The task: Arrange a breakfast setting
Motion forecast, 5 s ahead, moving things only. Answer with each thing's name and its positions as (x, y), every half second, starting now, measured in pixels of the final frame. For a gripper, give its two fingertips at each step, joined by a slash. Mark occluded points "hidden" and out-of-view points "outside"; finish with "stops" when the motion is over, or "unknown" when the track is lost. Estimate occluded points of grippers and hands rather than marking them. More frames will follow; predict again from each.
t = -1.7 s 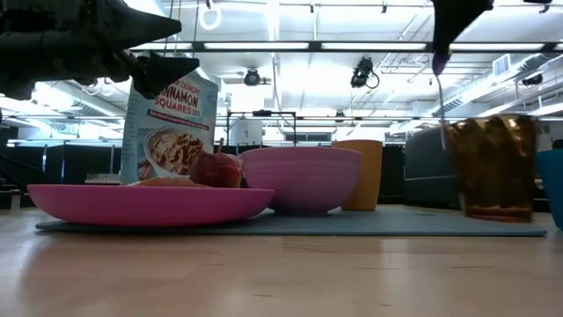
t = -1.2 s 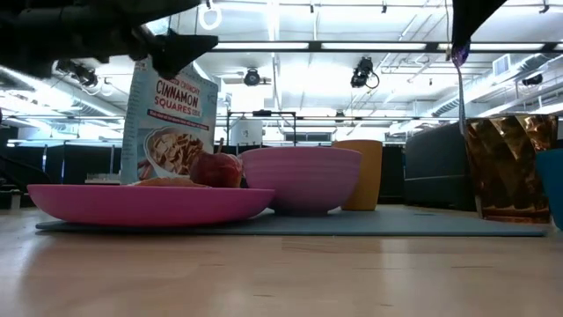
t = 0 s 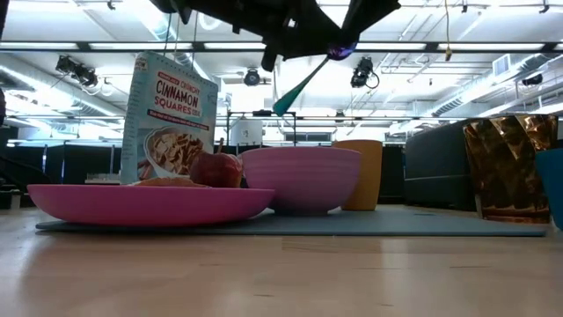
iridescent metal spoon: (318, 72) (317, 71) (291, 39) (264, 22) (258, 10) (256, 3) (255, 3) (257, 2) hidden hidden (350, 33)
robot's left gripper: (336, 49)/(344, 37) (335, 51)/(336, 50) (309, 31)/(310, 30) (256, 8)/(257, 6) (254, 0)/outside (255, 0)/outside (253, 2)/(253, 0) (254, 2)/(254, 1) outside outside (220, 11)/outside
robot's right gripper: (344, 43)/(343, 42) (340, 39)/(338, 38) outside (307, 18)/(312, 25) (261, 26)/(265, 45) (263, 23)/(265, 35) (263, 22)/(264, 30) (263, 18)/(264, 24) (263, 21)/(263, 22) (277, 9)/(277, 10) (359, 30)/(360, 31)

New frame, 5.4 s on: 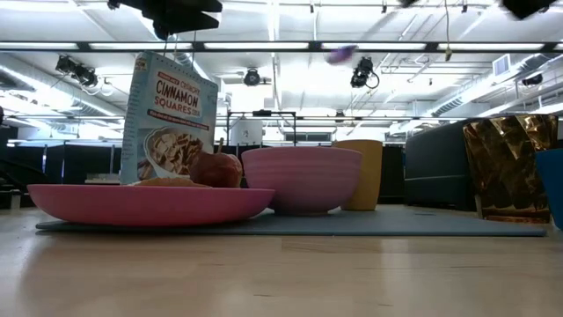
iridescent metal spoon: (369, 32) (412, 93) (438, 126) (412, 159) (401, 184) (409, 204) (416, 214) (414, 214) (413, 213) stops
robot's left gripper: (219, 23)/(222, 7) (212, 25)/(210, 7) outside outside outside outside outside outside outside stops
robot's right gripper: (401, 6)/(402, 7) (468, 50)/(470, 51) (496, 79)/(499, 79) (447, 125)/(449, 125) (423, 167)/(425, 167) (433, 195)/(443, 195) (410, 193)/(419, 193) (402, 214)/(410, 214) (409, 200)/(416, 200) (402, 215)/(409, 215) (409, 211)/(416, 211)

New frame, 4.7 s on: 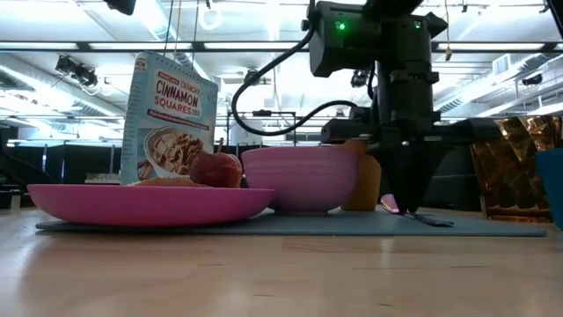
robot's left gripper: outside outside outside outside outside outside outside (200, 30)/(200, 29) (167, 44)/(167, 44) (155, 49)/(155, 48) (153, 55)/(153, 54)
robot's right gripper: (403, 213)/(411, 213) (402, 217)/(410, 217) (400, 219)/(407, 220) (399, 219)/(407, 220) (394, 152)/(402, 153) (349, 27)/(350, 31) (294, 19)/(294, 19) (357, 22)/(357, 22) (405, 33)/(405, 33) (436, 35)/(436, 35) (443, 38)/(443, 38)

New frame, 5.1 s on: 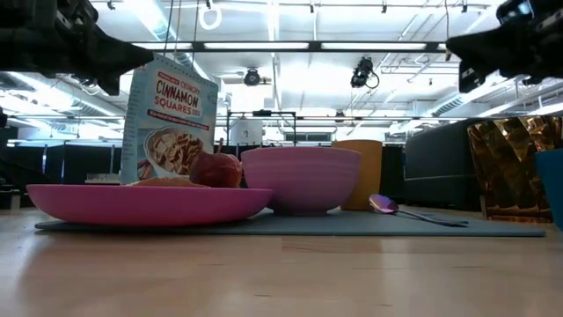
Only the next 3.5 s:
robot's left gripper: (153, 55)/(153, 54) (152, 85)/(151, 84) (148, 83)/(148, 82) (123, 74)/(122, 73) (132, 78)/(131, 78) stops
robot's right gripper: (445, 43)/(445, 43) (445, 58)/(444, 59) (444, 83)/(443, 84) (437, 91)/(436, 91) stops

